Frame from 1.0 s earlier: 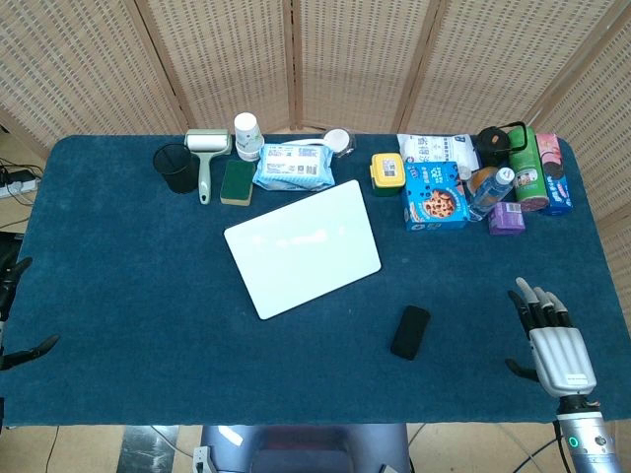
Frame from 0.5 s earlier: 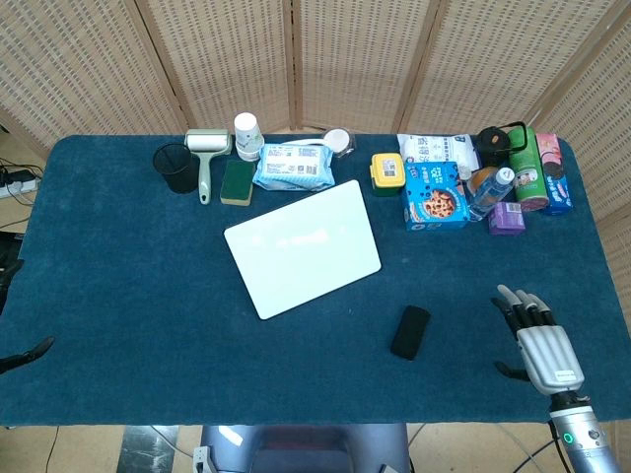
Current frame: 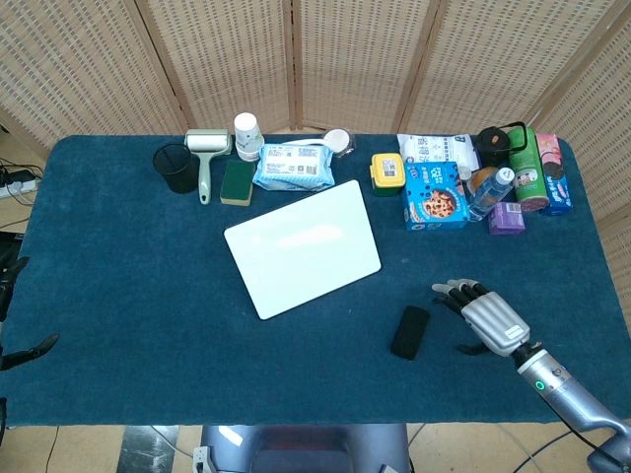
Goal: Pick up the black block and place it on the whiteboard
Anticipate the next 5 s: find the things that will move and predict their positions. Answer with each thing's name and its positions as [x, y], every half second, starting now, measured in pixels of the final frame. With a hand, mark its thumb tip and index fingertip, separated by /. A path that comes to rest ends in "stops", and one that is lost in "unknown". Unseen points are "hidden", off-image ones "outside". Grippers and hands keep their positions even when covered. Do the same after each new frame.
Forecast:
black block: [410, 332] [410, 332] [410, 332] [410, 332] [404, 301] [379, 258] [355, 245] [344, 241] [341, 240] stops
right robot hand: [457, 347]/[434, 300] [434, 354]/[402, 312] [423, 356]/[390, 320] [414, 353]/[391, 324] [405, 323]/[387, 292] [372, 277]/[364, 247] [347, 262]/[340, 233] [335, 256]/[329, 228] [329, 255]/[326, 227] [327, 256]/[322, 220] [330, 254]/[323, 205]

